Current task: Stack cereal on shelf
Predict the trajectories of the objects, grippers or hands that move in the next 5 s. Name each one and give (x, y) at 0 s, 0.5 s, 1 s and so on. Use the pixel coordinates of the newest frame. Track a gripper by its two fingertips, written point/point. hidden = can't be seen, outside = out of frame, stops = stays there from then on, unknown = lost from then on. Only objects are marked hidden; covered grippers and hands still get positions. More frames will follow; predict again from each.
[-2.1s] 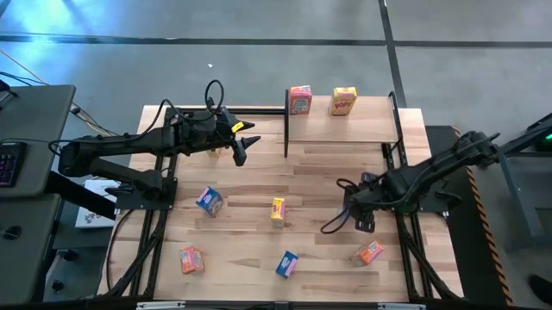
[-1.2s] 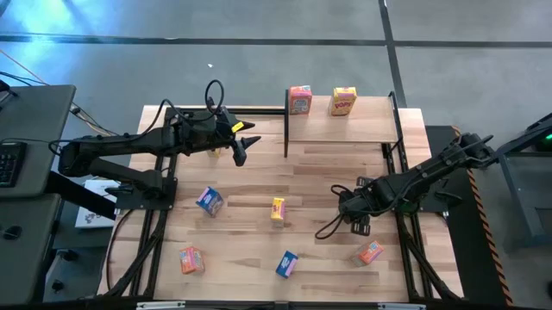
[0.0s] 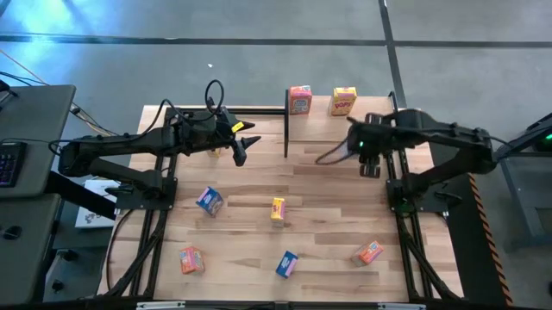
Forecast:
blue cereal box: (352, 149) hidden hidden (373, 105) stops
robot's right gripper: (360, 154)/(361, 144) (372, 131)/(374, 121) (375, 115)/(378, 105) (377, 112)/(381, 103) (377, 114)/(381, 103) (376, 113)/(381, 100) (380, 109)/(386, 94) (374, 106)/(383, 92) (370, 118)/(380, 107) (366, 124)/(377, 113) (369, 121)/(381, 111)

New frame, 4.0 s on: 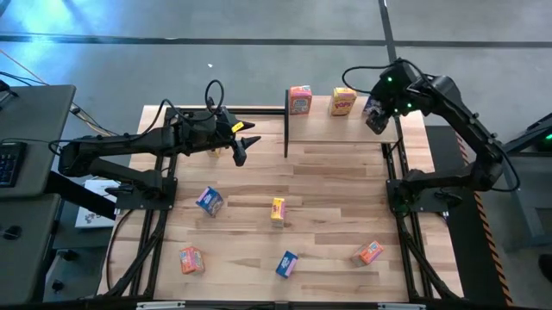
robot's left gripper: (255, 125)/(260, 136) (255, 125)/(260, 136) (255, 125)/(260, 136) (255, 125)/(260, 136) (255, 125)/(260, 136) (254, 123)/(260, 134) (231, 118)/(238, 126) (202, 119)/(212, 124) (196, 128)/(208, 131) (201, 134)/(212, 135) (204, 135)/(215, 137)

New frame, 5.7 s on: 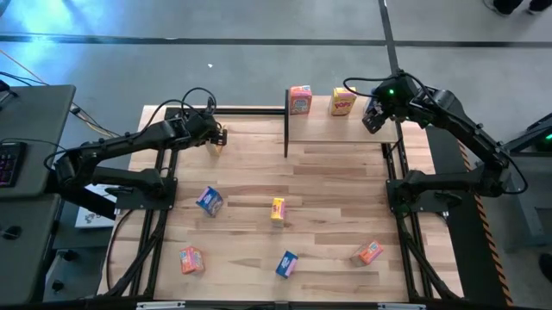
yellow cereal box: (213, 144) (214, 144) (216, 142) (220, 140) (225, 139) (245, 143) (261, 147) (265, 150) (268, 153) (271, 154) (275, 156)
robot's left gripper: (206, 130)/(217, 132) (206, 131)/(217, 132) (208, 136)/(219, 137) (210, 136)/(218, 138) (219, 139)/(225, 142) (239, 139)/(243, 143) (253, 142)/(256, 148) (257, 142)/(259, 149) (261, 150)/(262, 157) (269, 156)/(270, 163) (271, 153)/(272, 161)
robot's right gripper: (369, 112)/(382, 102) (369, 112)/(382, 102) (369, 112)/(382, 102) (369, 112)/(382, 102) (361, 120)/(372, 110) (344, 133)/(351, 121) (331, 152)/(333, 136) (309, 161)/(309, 143) (294, 168)/(294, 150) (287, 163)/(288, 145) (284, 163)/(284, 145)

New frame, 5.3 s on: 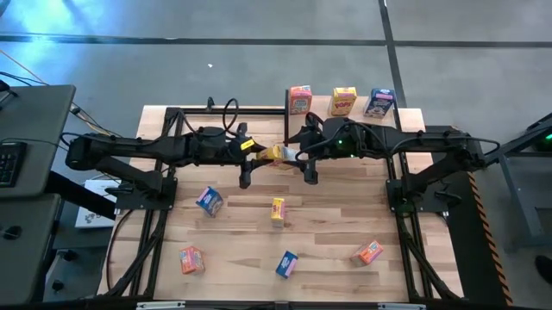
yellow cereal box: (277, 157) (284, 158) (284, 158) (283, 158) (282, 158) (284, 157) (301, 145) (322, 133) (337, 126) (339, 122) (340, 120)
robot's left gripper: (273, 152)/(274, 160) (283, 155)/(284, 163) (285, 154)/(285, 163) (285, 154)/(285, 162) (285, 154)/(285, 163) (283, 149)/(285, 166) (279, 144)/(281, 161) stops
robot's right gripper: (283, 161)/(284, 143) (283, 162)/(285, 144) (286, 163)/(287, 147) (286, 160)/(287, 150) (286, 160)/(287, 150) (286, 160)/(287, 150) (303, 148)/(305, 138) (328, 135)/(332, 125) (337, 126)/(343, 120) stops

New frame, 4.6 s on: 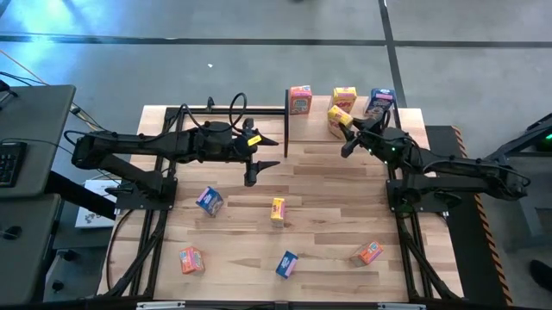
robot's right gripper: (338, 123)/(345, 117) (339, 122)/(348, 116) (341, 120)/(350, 113) (344, 115)/(353, 107) (337, 135)/(343, 126) (323, 145)/(331, 138) (327, 141)/(336, 134) (333, 137)/(343, 130) (337, 139)/(348, 132) stops

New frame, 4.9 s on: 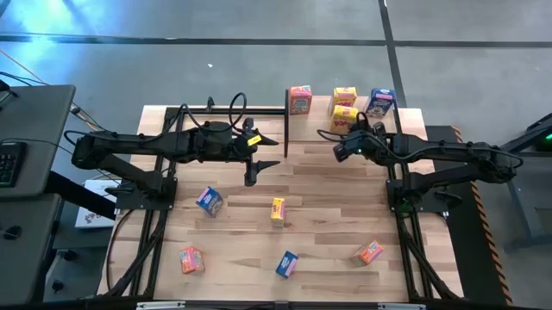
robot's right gripper: (340, 137)/(351, 131) (343, 139)/(353, 133) (332, 145)/(342, 140) (332, 140)/(342, 135) (335, 135)/(346, 130) (333, 138)/(343, 134) (328, 135)/(338, 131) (327, 134)/(338, 130) (327, 131)/(337, 126) (323, 135)/(334, 131) (324, 135)/(334, 130)

